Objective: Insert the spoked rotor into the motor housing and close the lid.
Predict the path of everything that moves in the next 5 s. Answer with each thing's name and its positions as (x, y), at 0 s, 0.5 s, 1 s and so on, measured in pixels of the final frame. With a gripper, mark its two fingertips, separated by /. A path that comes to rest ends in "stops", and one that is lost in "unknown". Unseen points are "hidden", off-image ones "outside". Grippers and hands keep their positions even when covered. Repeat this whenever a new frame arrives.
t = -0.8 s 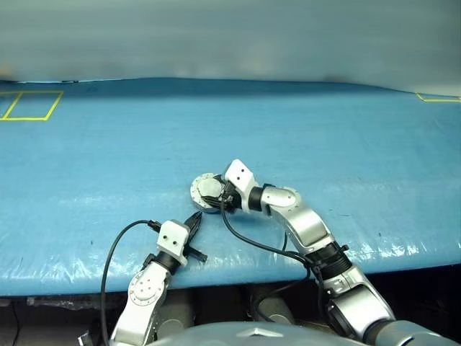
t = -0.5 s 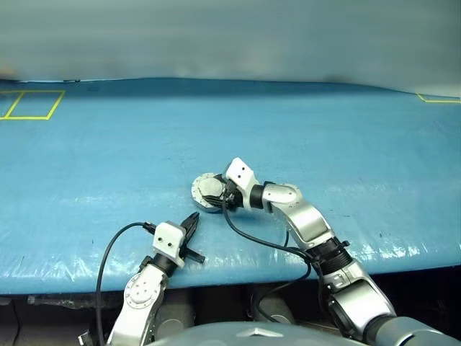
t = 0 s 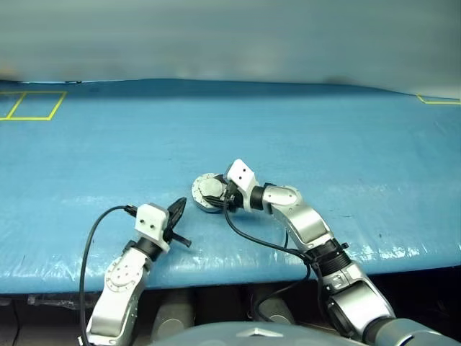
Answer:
round silver motor housing: (211, 195) (212, 195) (213, 196) (213, 197) (212, 197) (211, 197) (209, 197) (208, 198) (208, 182) (198, 164) (185, 175)
round silver lid: (210, 190) (211, 191) (212, 192) (213, 192) (212, 193) (210, 193) (209, 193) (207, 194) (208, 179) (198, 161) (185, 172)
left gripper: (184, 197)/(187, 198) (188, 171)/(191, 172) (200, 181)/(202, 183) (199, 183)/(201, 185) (198, 184)/(200, 187) (196, 185)/(197, 188) (194, 185)/(196, 188) (180, 176)/(191, 177) (167, 175)/(174, 177) (172, 171)/(175, 185) (178, 162)/(180, 182)
right gripper: (202, 197)/(215, 177) (202, 197)/(215, 178) (204, 197)/(217, 178) (220, 197)/(226, 190) (229, 196)/(231, 199) (219, 196)/(222, 206) (217, 198)/(220, 207) (216, 200)/(219, 208) (217, 184)/(219, 193) (207, 168)/(210, 178) (195, 178)/(200, 188)

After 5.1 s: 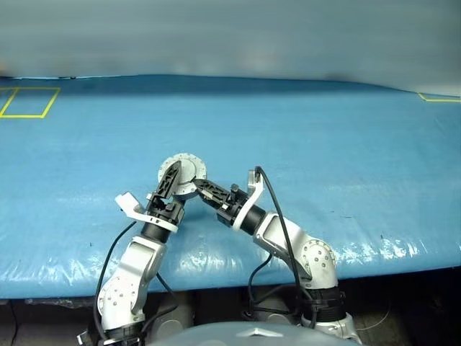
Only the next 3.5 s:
round silver motor housing: (182, 177) (184, 180) (179, 158) (181, 153) (180, 154) (180, 156) (184, 154) (187, 153)
round silver lid: (182, 174) (184, 177) (179, 156) (181, 149) (180, 151) (180, 152) (184, 150) (187, 149)
left gripper: (179, 161)/(181, 181) (184, 168)/(184, 185) (180, 147)/(181, 160) (182, 145)/(184, 154) (182, 151)/(185, 156) (177, 170)/(183, 173) (163, 175)/(182, 181) (156, 179)/(184, 189)
right gripper: (193, 180)/(197, 190) (194, 184)/(199, 193) (208, 210)/(230, 189) (210, 210)/(234, 189) (209, 212)/(233, 192) (212, 210)/(236, 192) (219, 209)/(244, 192) (225, 207)/(251, 192)

